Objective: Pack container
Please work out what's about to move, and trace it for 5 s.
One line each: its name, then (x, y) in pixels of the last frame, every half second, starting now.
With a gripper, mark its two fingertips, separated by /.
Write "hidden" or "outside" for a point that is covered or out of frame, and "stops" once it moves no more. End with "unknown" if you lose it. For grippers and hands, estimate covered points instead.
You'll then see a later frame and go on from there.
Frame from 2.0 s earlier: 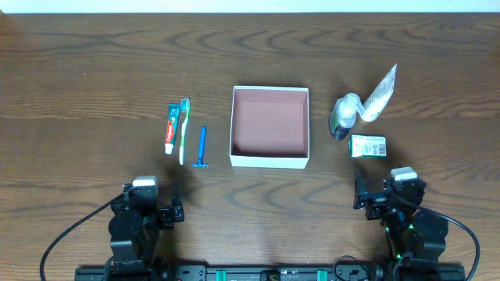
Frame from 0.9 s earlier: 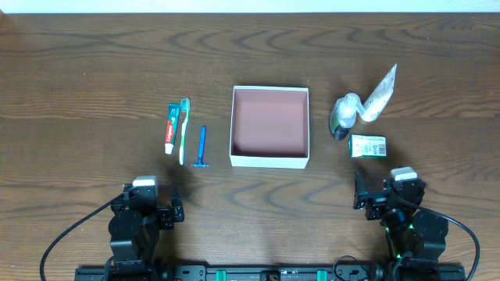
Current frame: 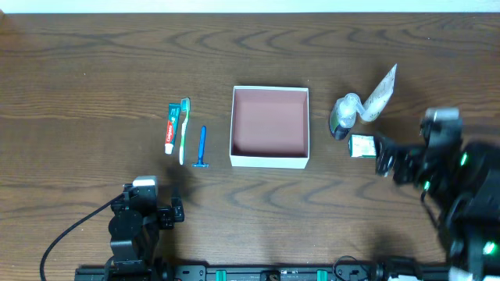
white cream tube: (380, 94) (380, 94) (380, 94) (382, 95) (374, 84) (350, 55) (307, 80) (295, 97) (291, 91) stops
robot's right gripper: (375, 136)/(421, 132) (377, 74)/(420, 74) (376, 72)/(403, 77) (391, 79)/(397, 80) (403, 69)/(403, 69) (377, 36)/(377, 36) (309, 63)/(309, 63) (297, 75)/(297, 75) (292, 71)/(293, 70) (287, 67)/(303, 64) (360, 71)/(399, 74)

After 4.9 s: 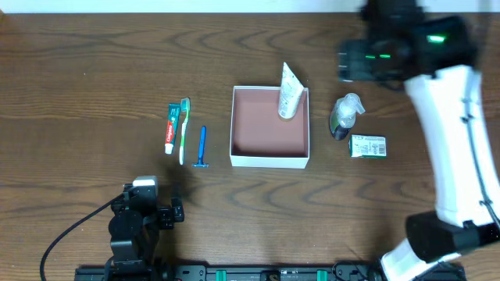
clear pump bottle with dark liquid: (344, 116) (344, 116) (344, 116) (346, 120) (347, 123) (311, 117) (265, 108) (255, 106) stops
robot's right gripper: (345, 66)/(384, 67) (339, 93)/(377, 95) (335, 109)/(362, 110) (338, 111)/(358, 112) (341, 113)/(357, 114) (337, 110)/(355, 108) (264, 109)/(280, 104) (251, 107)/(266, 104) (249, 102)/(264, 100) (240, 105)/(268, 100) (252, 123)/(283, 116)

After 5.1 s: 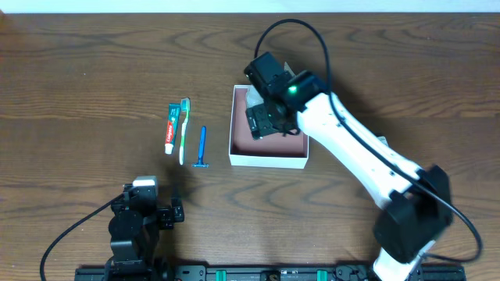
green and white soap box: (371, 149) (371, 149) (371, 149) (371, 149) (368, 144) (367, 143) (366, 142) (342, 132) (293, 113) (278, 123) (267, 139)
robot's right gripper: (257, 128)/(289, 119) (338, 111)/(384, 111) (351, 139)/(391, 143) (352, 141)/(381, 160) (356, 140)/(371, 158) (356, 140)/(369, 155) (358, 151)/(375, 162) (327, 136)/(348, 138) (285, 134)/(303, 123) (274, 142)/(287, 123) (277, 134)/(295, 114)

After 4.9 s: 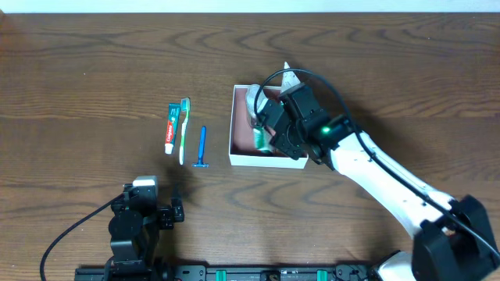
green and white soap box: (269, 138) (259, 144) stops
Colgate toothpaste tube: (172, 128) (172, 128) (172, 128) (172, 128) (172, 128) (172, 128) (172, 128) (172, 128) (172, 128) (172, 128) (182, 123)
robot's left gripper: (135, 185)/(175, 185) (135, 185)/(175, 185) (137, 182)/(177, 181) (137, 162)/(176, 160) (150, 125)/(185, 125) (149, 126)/(182, 130) (153, 131)/(178, 136) (156, 135)/(176, 138) (159, 140)/(175, 143) (166, 143)/(173, 144) (163, 142)/(169, 143)
robot's right gripper: (275, 140)/(287, 122) (349, 101)/(388, 99) (374, 102)/(409, 117) stops

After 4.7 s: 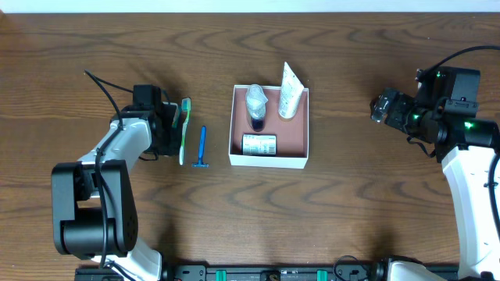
Colgate toothpaste tube: (172, 128) (188, 120) (210, 123) (238, 138) (265, 132) (272, 136) (276, 129) stops
robot's left gripper: (166, 145)/(172, 146) (165, 123)/(171, 124) (203, 130)/(208, 132) (237, 135)/(241, 138) (266, 129)/(270, 133) (247, 112)/(266, 130) (153, 109)/(182, 112) (168, 125)/(192, 127) (175, 130)/(189, 131) (182, 133)/(182, 133) (178, 117)/(179, 117)

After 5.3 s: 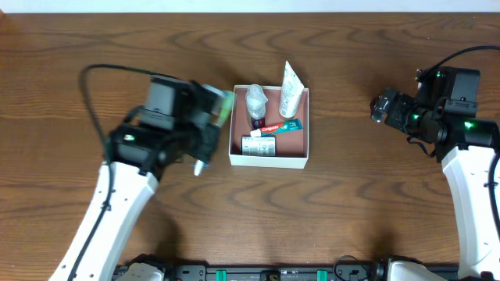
green and white toothbrush: (214, 133) (241, 135) (269, 137) stops
blue razor: (202, 147) hidden hidden (202, 147) (202, 147) (201, 148) (195, 154) (221, 129) hidden (286, 137) (286, 137)
robot's left gripper: (216, 132)/(217, 132) (268, 121)/(268, 122) (264, 114)/(273, 134) (218, 118)/(235, 135) (193, 133)/(210, 136) (194, 141)/(205, 143) (197, 149)/(198, 150) (224, 120)/(225, 120) (279, 135)/(281, 141) (270, 104)/(284, 143) (119, 99)/(167, 105)

